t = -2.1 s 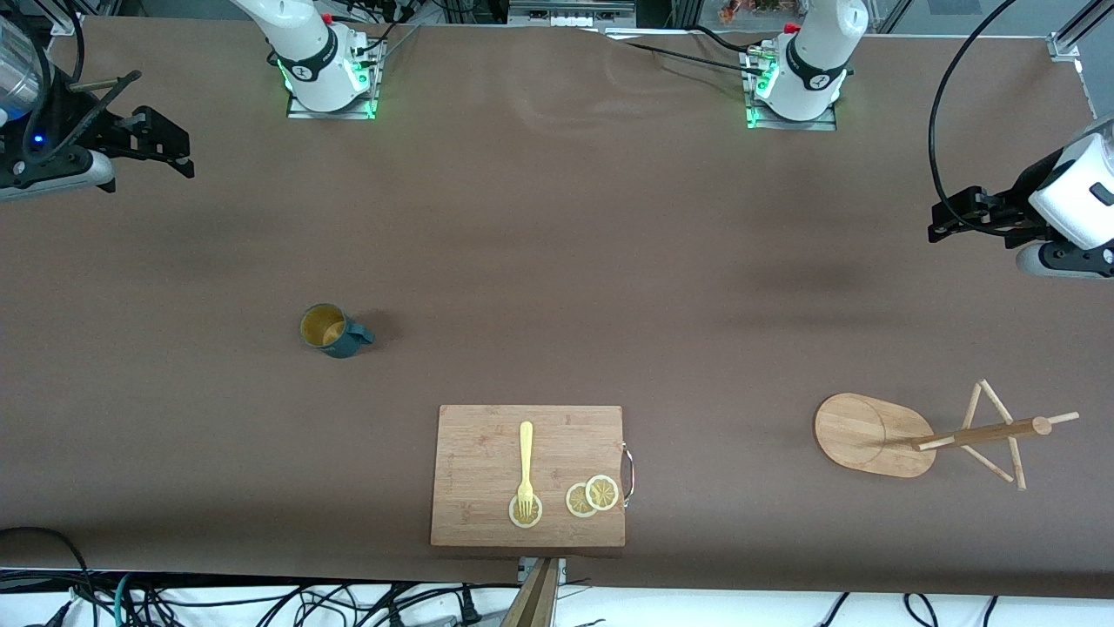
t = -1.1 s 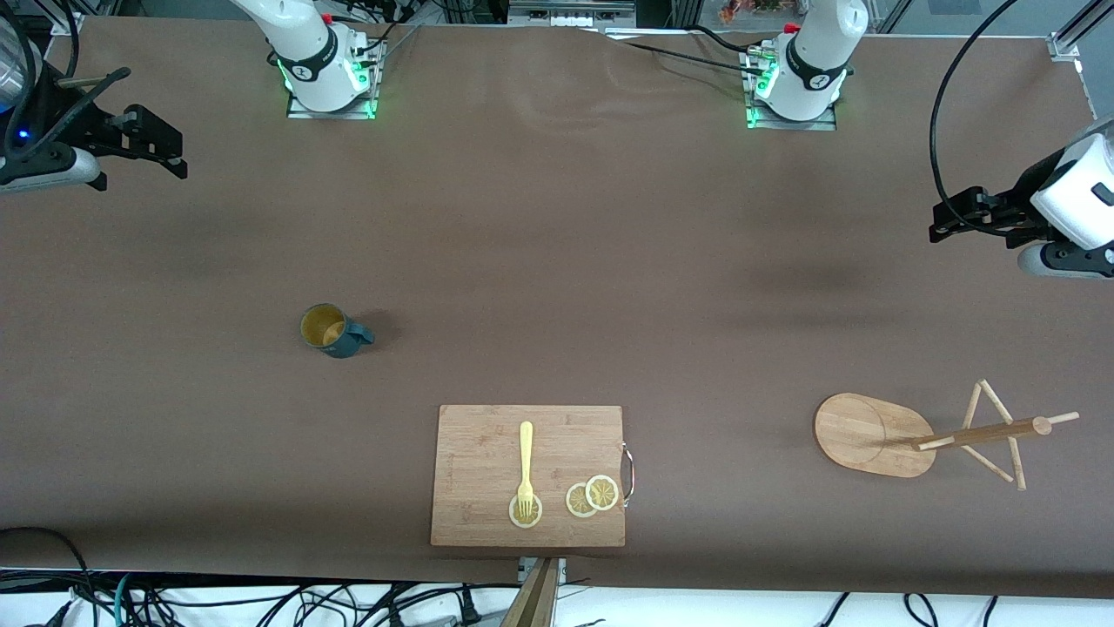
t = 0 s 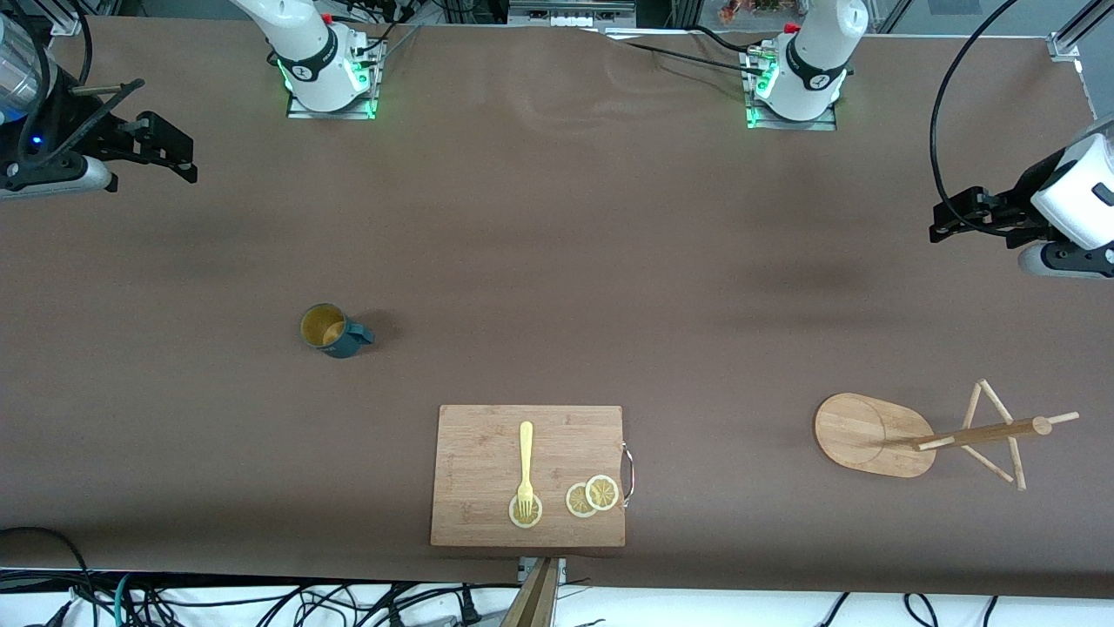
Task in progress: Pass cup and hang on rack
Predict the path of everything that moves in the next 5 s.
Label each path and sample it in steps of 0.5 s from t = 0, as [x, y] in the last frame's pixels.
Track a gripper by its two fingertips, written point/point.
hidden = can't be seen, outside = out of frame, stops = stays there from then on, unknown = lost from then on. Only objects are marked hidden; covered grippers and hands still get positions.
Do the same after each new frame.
robot's right gripper: [118, 185]/[191, 177] [118, 185]/[191, 177] [118, 186]/[191, 177] [118, 186]/[191, 177] [124, 191]/[196, 183] [166, 227]/[231, 219] [202, 275]/[261, 268] [253, 326]/[304, 320] [270, 323]/[317, 318] [279, 324]/[318, 320] [289, 327]/[315, 324]

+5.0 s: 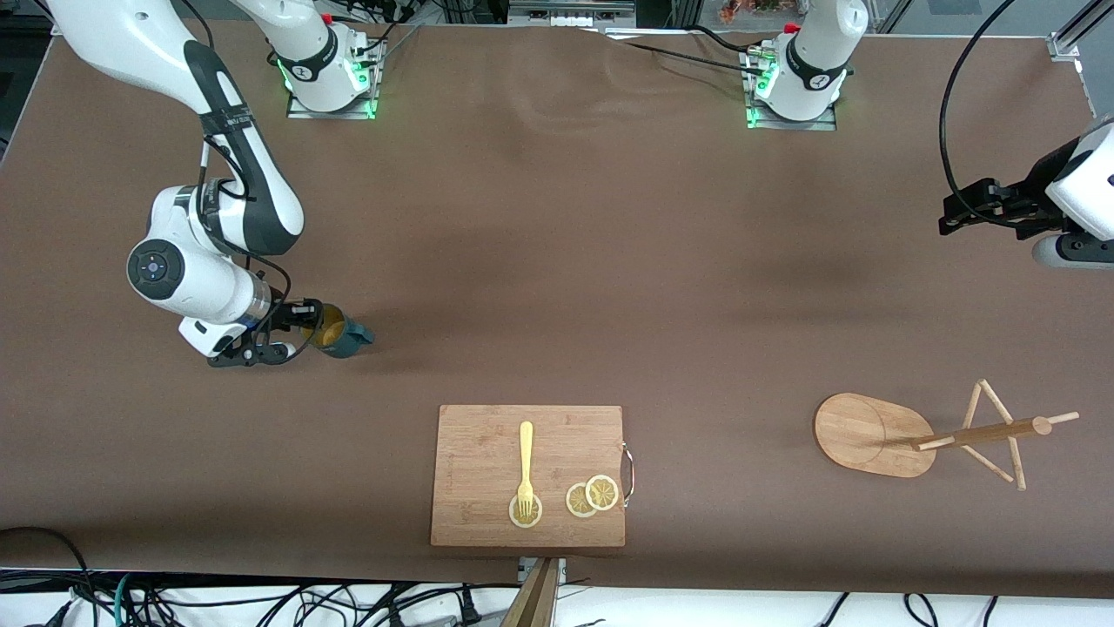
teal cup with yellow interior: [334, 331] [336, 330] [347, 327] [398, 323] [495, 296] [578, 267] [640, 244] [643, 242] stops
robot's left gripper: [944, 227]/[1014, 231] [944, 227]/[1014, 230] [943, 225]/[1013, 231] [940, 216]/[1009, 240] [932, 214]/[994, 246] [924, 214]/[978, 252] [925, 226]/[965, 274] [907, 236]/[945, 283] [846, 255]/[872, 302] [780, 263]/[791, 313] [741, 266]/[745, 314]
robot's right gripper: [286, 327]/[317, 323] [296, 326]/[310, 325] [314, 326]/[316, 326] [360, 321]/[362, 321] [462, 290]/[464, 291] [593, 238]/[595, 238] [621, 233]/[623, 233] [625, 234]/[627, 234] [612, 233]/[641, 233] [560, 229]/[606, 233] [395, 263]/[454, 277]

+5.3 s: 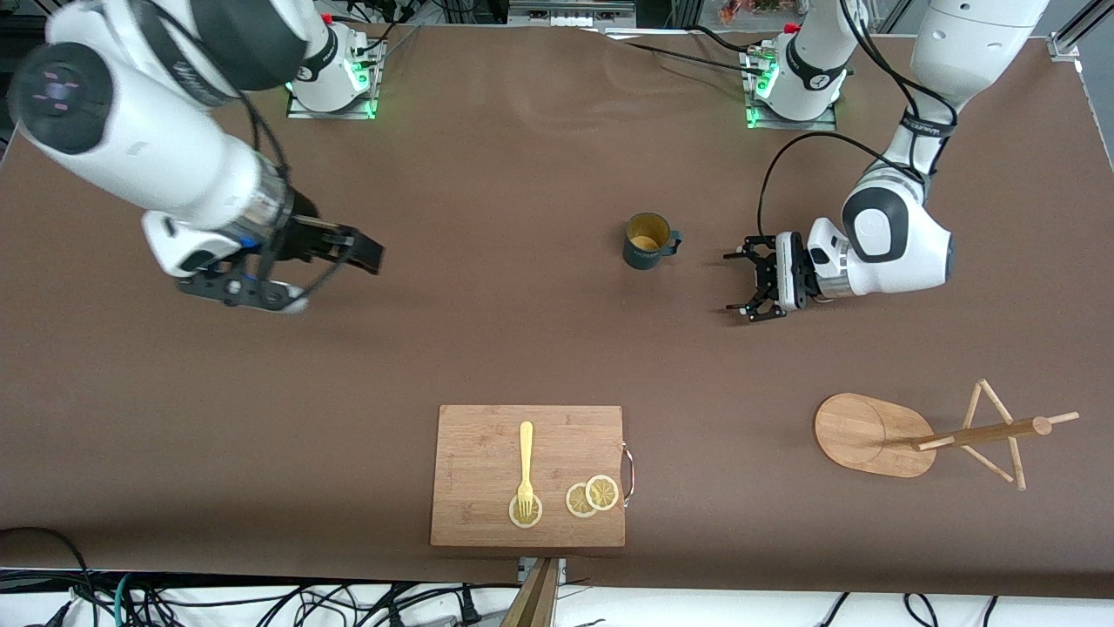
teal cup with yellow interior: [649, 240] [649, 240] [649, 240] [649, 240] [649, 240] [649, 240] [645, 239] [663, 260] [719, 272] [801, 280] [877, 291]
robot's left gripper: [724, 260]/[727, 306] [701, 242]/[700, 286] [691, 228]/[689, 269] [680, 227]/[681, 267] [666, 225]/[667, 265] [662, 230]/[663, 261] [658, 242]/[659, 251] [670, 256]/[672, 266] [725, 247]/[728, 257] [808, 241]/[810, 248] [879, 245]/[876, 248]
robot's right gripper: [309, 255]/[371, 266] [200, 223]/[264, 227] [126, 223]/[193, 221] [109, 225]/[176, 223] [106, 226]/[173, 223] [102, 225]/[170, 223] [94, 226]/[162, 223] [83, 226]/[152, 223] stops

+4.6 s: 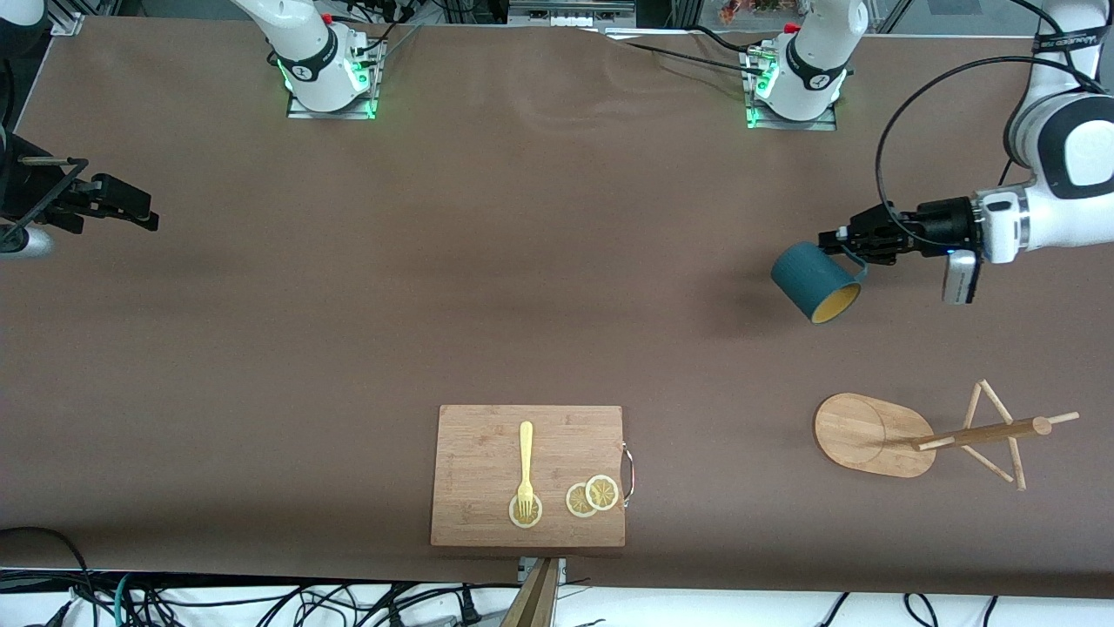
teal cup with yellow interior: [818, 282] [891, 293] [920, 321] [948, 349] [975, 370] [974, 382] [968, 395] stops
robot's left gripper: [819, 240]/[821, 247] [893, 249]/[889, 252] [930, 283]/[921, 284] [948, 308]/[937, 309] [974, 325]/[961, 325] [973, 338]/[960, 338] [999, 336]/[956, 339] [1008, 299]/[962, 306] [1007, 242]/[991, 255] [968, 246]/[998, 267] [953, 265]/[1017, 295]

